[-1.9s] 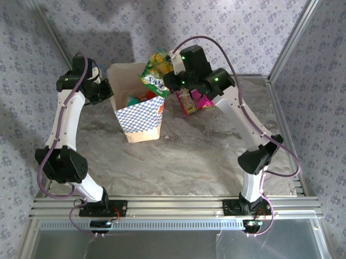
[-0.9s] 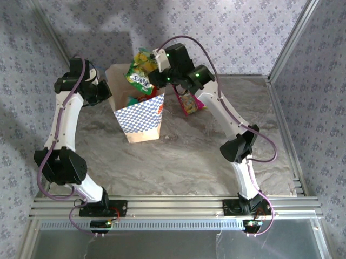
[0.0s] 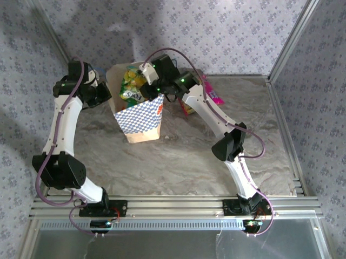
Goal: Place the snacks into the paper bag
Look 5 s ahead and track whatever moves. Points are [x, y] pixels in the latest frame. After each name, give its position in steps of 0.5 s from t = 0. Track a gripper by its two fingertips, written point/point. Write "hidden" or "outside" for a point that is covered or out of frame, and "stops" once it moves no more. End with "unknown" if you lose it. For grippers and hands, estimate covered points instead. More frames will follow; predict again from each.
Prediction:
green and yellow snack packet: [135, 86] [134, 95] [135, 99] [135, 104] stops
robot's right gripper: [142, 92]/[143, 91] [141, 100]/[142, 99] [143, 105]/[144, 104] [142, 106]/[148, 100] [142, 104]/[148, 99] [141, 94]/[148, 89] [147, 97]/[154, 90] [168, 97]/[178, 91] [190, 98]/[204, 97] [200, 97]/[216, 103] [207, 103]/[220, 116]

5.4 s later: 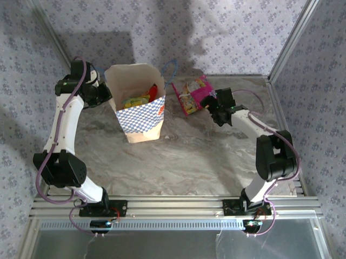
pink snack packet: [197, 96] [197, 96] [197, 96] [196, 94] [195, 94] [198, 108] [202, 124] [203, 131] [204, 133] [204, 133] [202, 129]
robot's left gripper: [107, 98]/[109, 97] [106, 98]/[108, 97] [106, 98]/[108, 97] [106, 98]/[108, 97] [106, 98]/[108, 97] [108, 98]/[109, 97] [109, 98]/[111, 97] [112, 99]/[114, 98] [114, 99]/[116, 98] stops
robot's right gripper: [204, 104]/[215, 117] [199, 97]/[209, 110] [196, 96]/[205, 108] [197, 98]/[202, 106] [198, 100]/[200, 101] [203, 112]/[204, 113] [207, 128]/[209, 129] [209, 138]/[218, 143] [206, 140]/[221, 149] [203, 137]/[217, 147] [200, 133]/[206, 138]

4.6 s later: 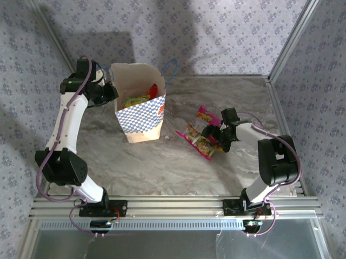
pink snack packet: [204, 133] [202, 128] [201, 126] [202, 123] [202, 113] [203, 103] [200, 93] [191, 81] [178, 72] [164, 64] [148, 58]
robot's left gripper: [114, 97]/[116, 96] [114, 98]/[116, 97] [114, 98]/[116, 97] [113, 96]/[116, 95] [111, 95]/[115, 93] [110, 93]/[114, 91] [110, 93]/[114, 91] [110, 93]/[114, 91] [108, 95]/[112, 92] [107, 96]/[111, 93] [106, 97]/[110, 94]
robot's right gripper: [203, 137]/[216, 147] [200, 133]/[205, 136] [201, 131]/[202, 131] [204, 128]/[205, 129] [204, 117]/[206, 117] [202, 108]/[203, 108] [198, 102]/[200, 101] [191, 94]/[193, 94] [183, 82]/[185, 81] [166, 76]/[167, 75] [150, 67]/[151, 66]

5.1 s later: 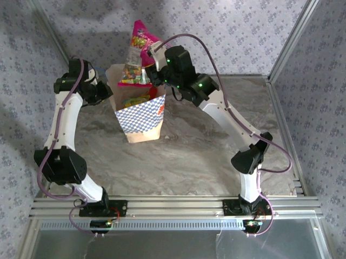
pink snack packet: [144, 57] [134, 66] [134, 74] [135, 83] [134, 85] [134, 87] [134, 90] [133, 94] stops
robot's right gripper: [148, 67]/[149, 66] [138, 72]/[140, 71] [140, 76]/[142, 75] [138, 85]/[139, 84] [135, 89]/[136, 89] [139, 90]/[140, 90] [136, 95]/[137, 94] [135, 98]/[136, 98] [135, 99]/[142, 92] [143, 88]/[154, 81] [167, 74]/[179, 71]

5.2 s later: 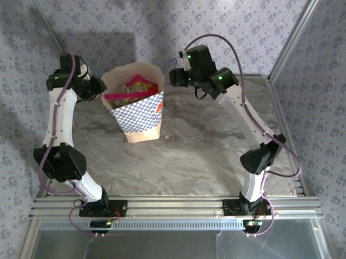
pink snack packet: [131, 93] [132, 93] [132, 93] [134, 93] [144, 94] [159, 97] [168, 99] stops
blue checkered paper bag: [136, 102] [136, 102] [136, 102] [137, 102] [146, 102] [161, 105] [170, 108] [170, 109] stops
robot's left gripper: [101, 92]/[104, 89] [97, 89]/[102, 86] [95, 87]/[100, 84] [104, 81]/[105, 81] [123, 77]/[123, 77] [137, 80]/[137, 80] [146, 84]/[146, 84] [146, 86]/[146, 86] [144, 86]/[149, 85] [124, 87]/[134, 84] [99, 104]/[110, 99]
robot's right gripper: [173, 76]/[185, 74] [168, 71]/[180, 70] [165, 68]/[174, 67] [165, 68]/[165, 68] [170, 71]/[170, 71] [186, 68]/[187, 68] [196, 76]/[196, 76] [202, 73]/[202, 73] [202, 78]/[203, 78] [207, 83]/[220, 82] [225, 93]/[244, 93]

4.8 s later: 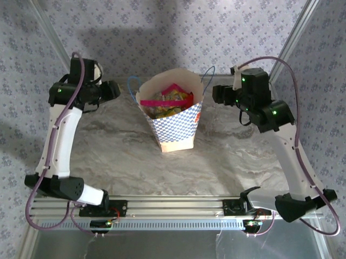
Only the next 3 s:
robot's left gripper: [105, 95]/[116, 91] [96, 114]/[113, 107] [90, 119]/[109, 113] [89, 122]/[108, 117] [90, 125]/[108, 120] [91, 128]/[109, 124] [94, 128]/[112, 124]
robot's right gripper: [217, 89]/[234, 88] [234, 101]/[255, 105] [237, 110]/[257, 116] [241, 120]/[260, 124] [241, 124]/[260, 129] [235, 122]/[254, 125] [231, 122]/[250, 123]

